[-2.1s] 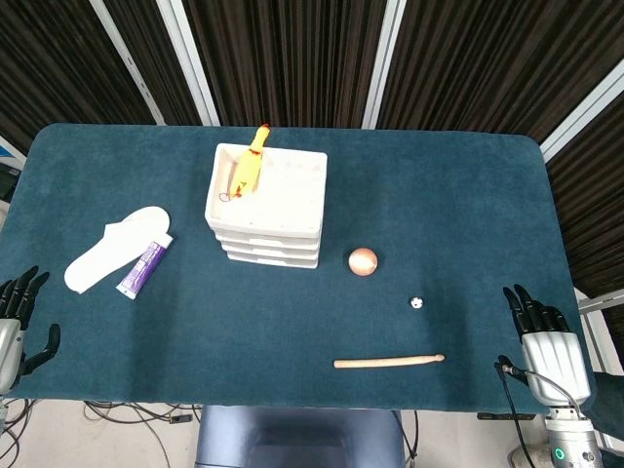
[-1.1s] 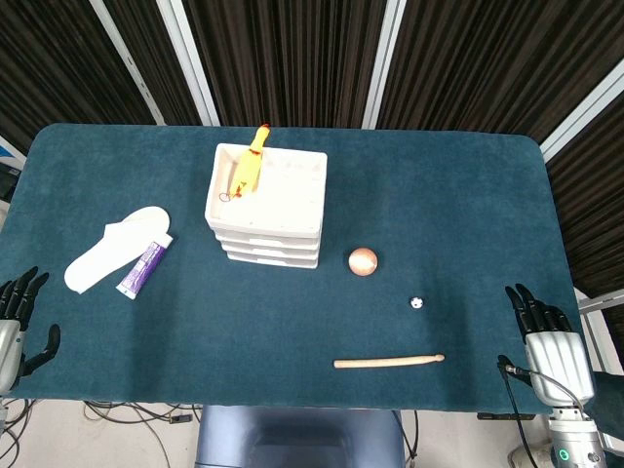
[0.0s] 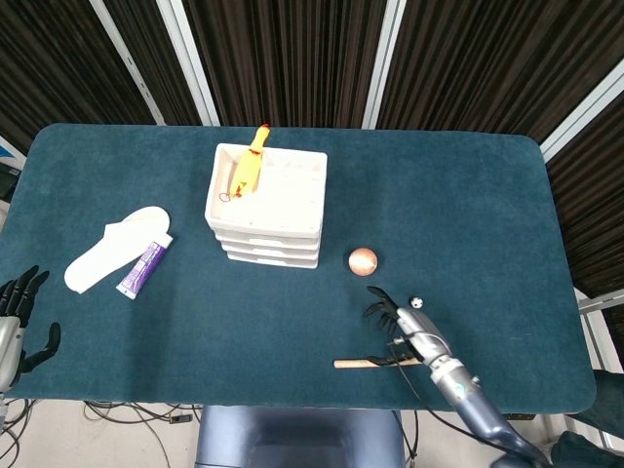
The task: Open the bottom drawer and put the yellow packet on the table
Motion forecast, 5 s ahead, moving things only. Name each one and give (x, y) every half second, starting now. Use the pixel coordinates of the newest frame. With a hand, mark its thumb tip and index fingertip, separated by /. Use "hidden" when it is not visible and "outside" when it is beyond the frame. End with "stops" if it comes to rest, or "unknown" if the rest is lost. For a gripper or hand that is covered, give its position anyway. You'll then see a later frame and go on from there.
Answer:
right robot hand: (368, 358)/(369, 288) (318, 329)/(313, 275) (291, 304)/(291, 257) (278, 303)/(279, 258) (268, 301)/(269, 255) (263, 298)/(264, 253) (258, 297)/(259, 251) (253, 296)/(254, 250) (251, 294)/(253, 250) (249, 296)/(250, 252) (246, 302)/(246, 256)

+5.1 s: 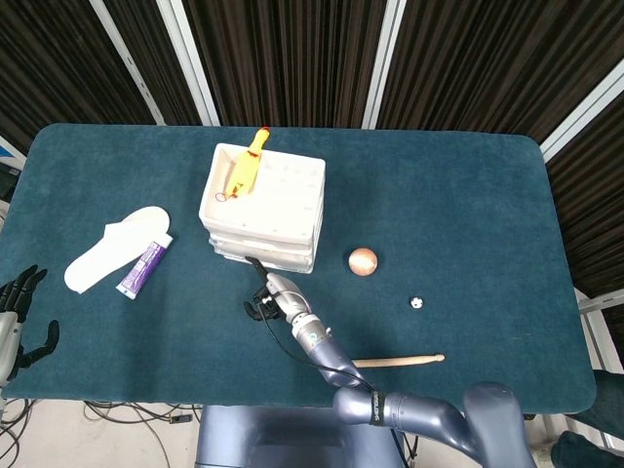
clear plastic drawer: (268, 240) (264, 249) (261, 257) (261, 257) (261, 257) (261, 257) (261, 257) (261, 258) stops
yellow packet: hidden (264, 249) (262, 256) (262, 256) (262, 256) (262, 256) (262, 256) (262, 257) stops
right robot hand: (246, 303)/(246, 257) (246, 315)/(243, 268) (244, 328)/(238, 281) (244, 333)/(237, 284) (252, 322)/(242, 271) (260, 314)/(250, 265) (266, 310)/(257, 266) (267, 313)/(255, 273) (265, 314)/(253, 275) stops

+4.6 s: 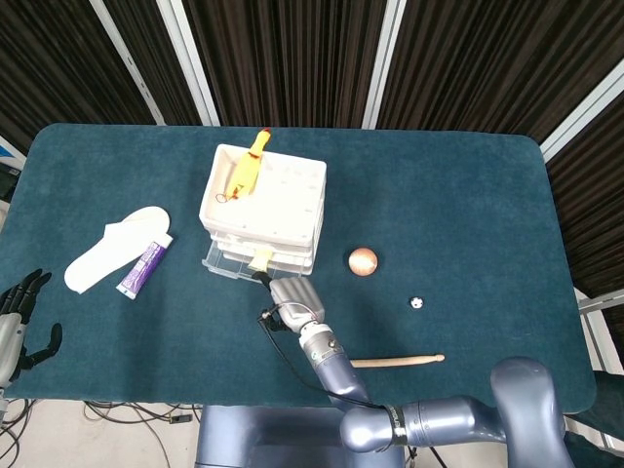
clear plastic drawer: (260, 259) (259, 263) (259, 267) (259, 271) (258, 274) stops
yellow packet: (261, 258) (261, 262) (261, 267) (261, 271) (261, 274) (260, 276) (260, 276) (260, 276) (260, 276) hidden hidden
right robot hand: (264, 311)/(253, 276) (264, 312)/(253, 280) (267, 319)/(254, 287) (268, 322)/(254, 291) (268, 325)/(254, 294) (266, 324)/(252, 288) (262, 312)/(248, 268) (263, 299)/(242, 259) (260, 293)/(234, 258) (258, 292)/(234, 265) (257, 291)/(234, 270)

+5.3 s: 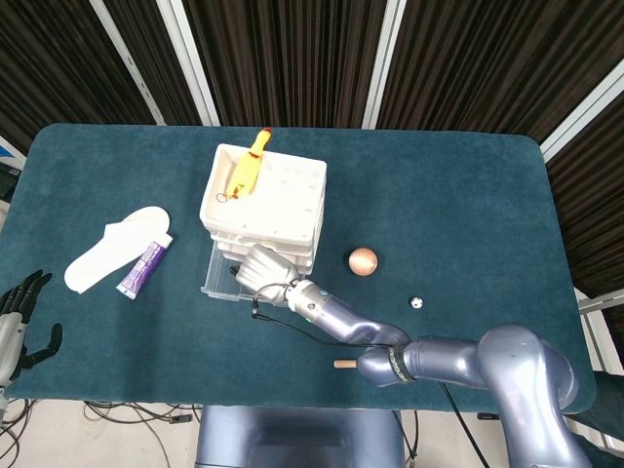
yellow packet: hidden hidden hidden hidden hidden hidden (261, 278) (304, 276) (350, 279) stops
copper-colored ball: (363, 261) (363, 261) (363, 261) (363, 261) (363, 261) (363, 261) (363, 261) hidden hidden hidden (365, 242)
right robot hand: (255, 290)/(232, 271) (255, 289)/(232, 270) (256, 287)/(237, 270) (258, 285)/(242, 270) (258, 284)/(249, 271) (255, 283)/(248, 270) (259, 282)/(244, 267) (307, 280)/(286, 262) (353, 282)/(335, 264) (356, 287)/(343, 273) (366, 292)/(349, 268)

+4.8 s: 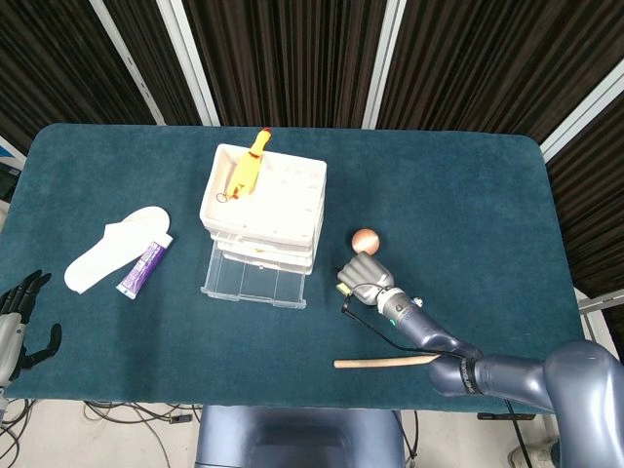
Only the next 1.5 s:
right robot hand: (356, 289)/(340, 272) (381, 296)/(362, 262) (447, 288)/(441, 227) (505, 350)/(505, 285)

